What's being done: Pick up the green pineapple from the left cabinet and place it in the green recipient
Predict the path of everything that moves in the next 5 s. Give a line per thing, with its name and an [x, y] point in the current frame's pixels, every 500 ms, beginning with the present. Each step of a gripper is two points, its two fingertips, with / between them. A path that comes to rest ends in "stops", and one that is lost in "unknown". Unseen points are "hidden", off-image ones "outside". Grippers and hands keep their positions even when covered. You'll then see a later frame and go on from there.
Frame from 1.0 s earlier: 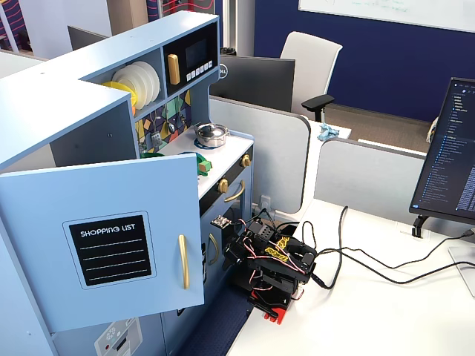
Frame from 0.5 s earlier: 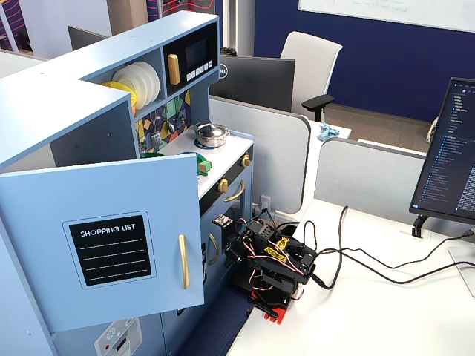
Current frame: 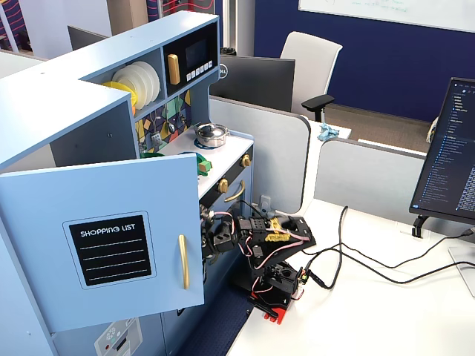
green toy pineapple: hidden hidden hidden hidden hidden hidden hidden hidden [165, 147] [156, 149] hidden
black robot gripper: [187, 269]/[186, 265] [165, 258]/[163, 248] [147, 260]/[148, 243] [134, 258]/[136, 242] [129, 251]/[132, 240] [145, 240]/[148, 229] [161, 229]/[164, 219] [166, 188]/[171, 180] [156, 154]/[163, 147] [149, 158]/[156, 150] [155, 162]/[163, 153]

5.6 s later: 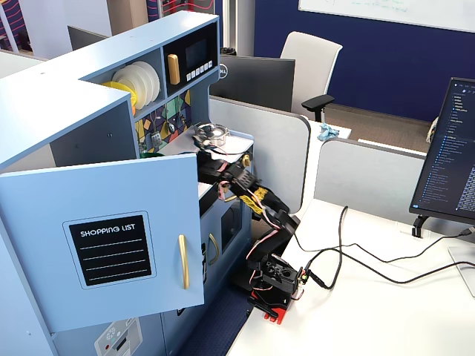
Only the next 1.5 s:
black robot gripper: [163, 167]/[171, 156] [186, 207]/[191, 200] [210, 247]/[210, 243] [223, 271]/[222, 268]

